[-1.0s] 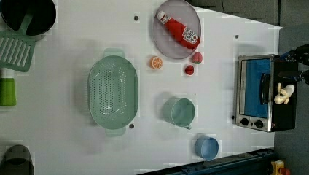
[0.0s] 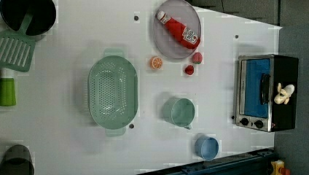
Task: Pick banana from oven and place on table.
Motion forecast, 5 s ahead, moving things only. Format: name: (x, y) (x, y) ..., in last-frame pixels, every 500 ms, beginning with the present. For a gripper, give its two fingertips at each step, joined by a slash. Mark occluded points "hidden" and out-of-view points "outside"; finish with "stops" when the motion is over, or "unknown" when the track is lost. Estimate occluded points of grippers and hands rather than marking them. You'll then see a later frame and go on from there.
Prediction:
peeled toy banana: (284, 94) (284, 94) (284, 94) (283, 93) (283, 92) (288, 95) (299, 102) hidden (264, 81) (232, 92) (204, 100)
black robot gripper: outside outside (308, 83)/(300, 101) (298, 86)/(294, 100) (288, 89)/(289, 99) (289, 93)/(292, 100) (302, 100)/(305, 104) outside (267, 79)/(272, 85) (234, 90)/(239, 96) (212, 93)/(219, 104)

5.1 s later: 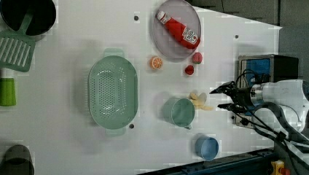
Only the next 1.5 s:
black robot gripper: (210, 93)/(217, 106) (217, 86)/(228, 104) (283, 81)/(292, 105) outside

